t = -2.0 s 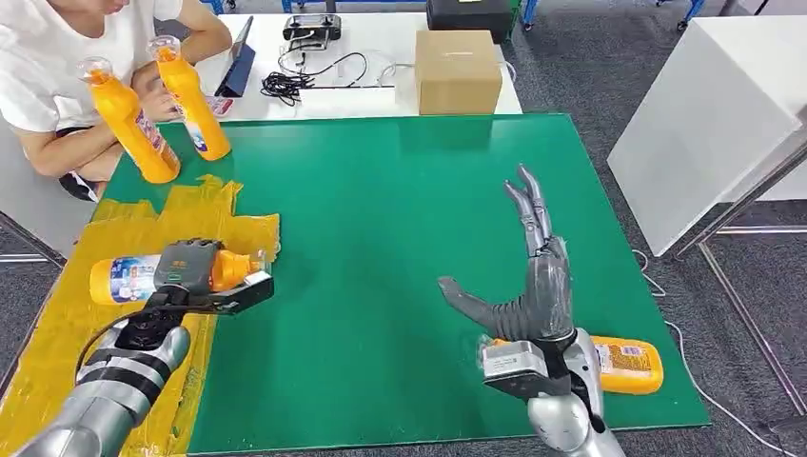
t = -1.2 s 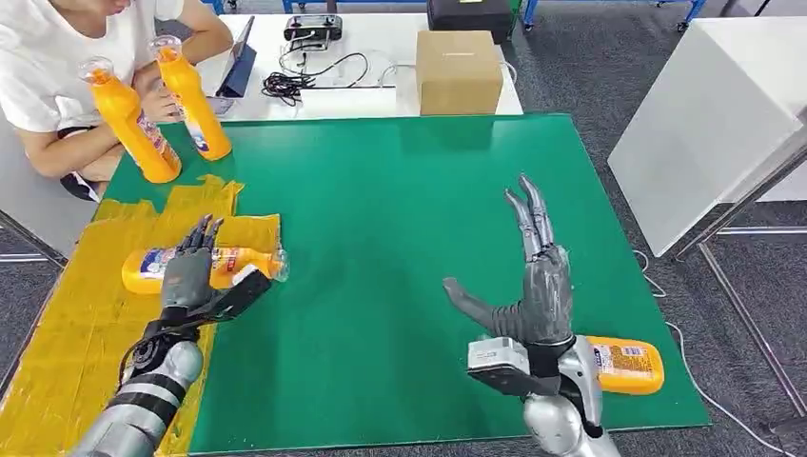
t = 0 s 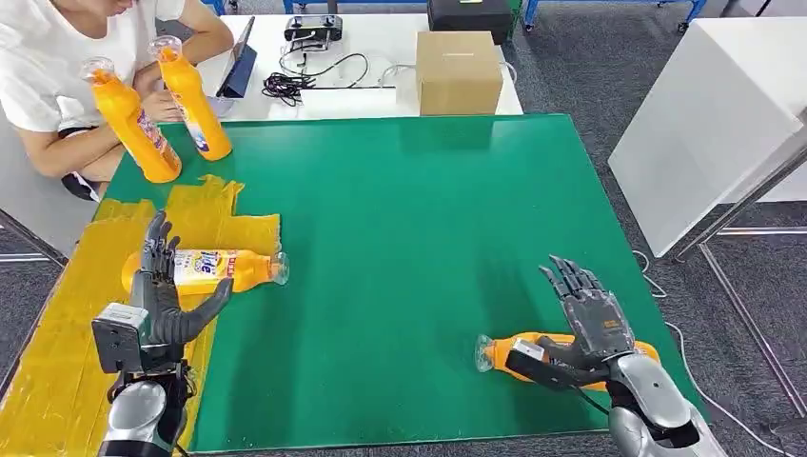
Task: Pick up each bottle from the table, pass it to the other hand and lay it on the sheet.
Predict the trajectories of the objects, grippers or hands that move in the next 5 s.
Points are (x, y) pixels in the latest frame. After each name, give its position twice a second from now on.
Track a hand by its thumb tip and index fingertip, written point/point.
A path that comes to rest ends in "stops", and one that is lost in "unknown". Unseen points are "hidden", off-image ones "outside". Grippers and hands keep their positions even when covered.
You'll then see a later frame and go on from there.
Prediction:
orange juice bottle: (202, 271) (202, 271) (202, 271) (188, 259) (121, 200) (53, 140) (93, 121) stops
orange juice bottle: (574, 362) (574, 362) (574, 362) (574, 362) (574, 362) (574, 362) (572, 362) (570, 356) (550, 326) (519, 285) (500, 246)
left robot hand: (230, 282)/(163, 212) (235, 280)/(168, 211) (237, 282)/(170, 212) (238, 283)/(171, 213) (237, 281)/(170, 214) (236, 280)/(169, 215) (236, 283)/(170, 217) (240, 282)/(175, 217) (258, 282)/(200, 214) (279, 287)/(228, 215) (305, 291)/(262, 212)
right robot hand: (535, 341)/(541, 266) (537, 341)/(538, 268) (516, 330)/(536, 256) (508, 328)/(538, 254) (552, 363)/(557, 292) (595, 399)/(575, 329) (596, 396)/(590, 322) (598, 385)/(589, 323) (575, 359)/(573, 304) (537, 323)/(549, 270) (505, 289)/(532, 241)
human hand on the left: (169, 92)/(184, 111) (171, 93)/(187, 112) (124, 136)/(135, 157) (85, 167)/(93, 191) (82, 150)/(91, 182) (78, 134)/(88, 173) (91, 136)/(108, 168) (169, 92)/(184, 114) (169, 94)/(184, 116) stops
human hand on the right: (134, 80)/(141, 100) (135, 81)/(143, 101) (134, 85)/(149, 112) (134, 88)/(154, 120) (134, 88)/(154, 120) (134, 88)/(154, 120) (134, 88)/(155, 120) (134, 82)/(143, 104) stops

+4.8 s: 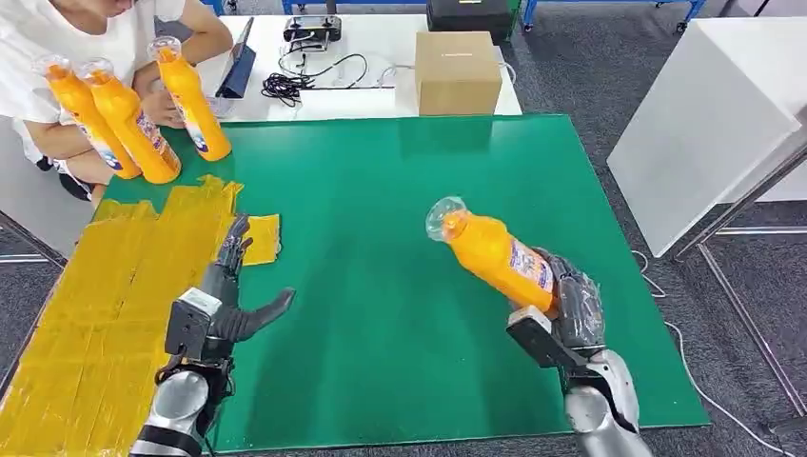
orange juice bottle: (501, 260) (500, 225) (444, 214) (346, 234) (312, 248) (290, 257) (279, 259) (270, 259) (253, 251) (239, 257) (226, 267)
left robot hand: (293, 290)/(245, 216) (323, 293)/(289, 206) (348, 290)/(318, 200) (352, 286)/(315, 205) (344, 292)/(321, 207) (335, 293)/(318, 205) (323, 289)/(301, 215) (312, 283)/(287, 228) (298, 266)/(264, 227) (273, 274)/(251, 231) (245, 287)/(239, 237)
right robot hand: (514, 300)/(535, 250) (491, 271)/(529, 228) (431, 267)/(473, 221) (348, 293)/(376, 236) (327, 306)/(343, 246) (316, 314)/(325, 249) (307, 316)/(317, 250) (302, 318)/(315, 250) (305, 328)/(324, 248) (355, 325)/(384, 243) (418, 320)/(456, 238)

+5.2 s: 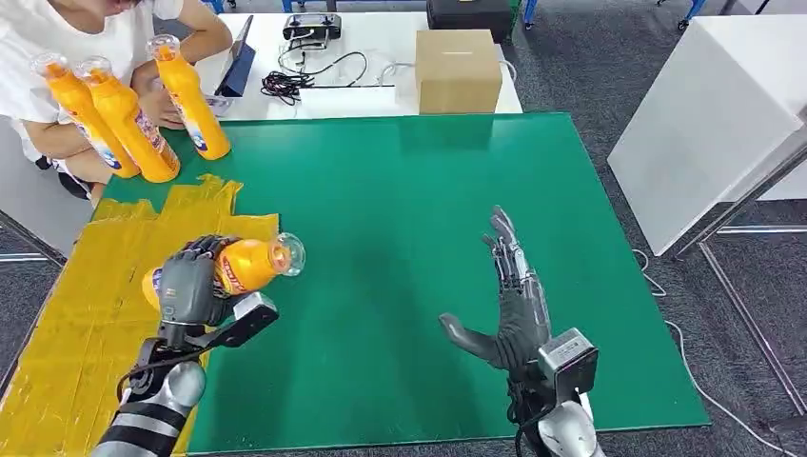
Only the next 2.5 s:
orange juice bottle: (221, 270) (190, 280) (179, 286) (194, 275) (206, 268) (206, 270)
left robot hand: (233, 293)/(235, 239) (211, 295)/(212, 247) (203, 300)/(206, 253) (213, 306)/(206, 241) (240, 307)/(212, 240) (270, 300)/(222, 232)
right robot hand: (443, 318)/(485, 236) (435, 316)/(476, 234) (430, 317)/(469, 236) (458, 303)/(481, 231) (475, 305)/(499, 227) (464, 318)/(517, 235)

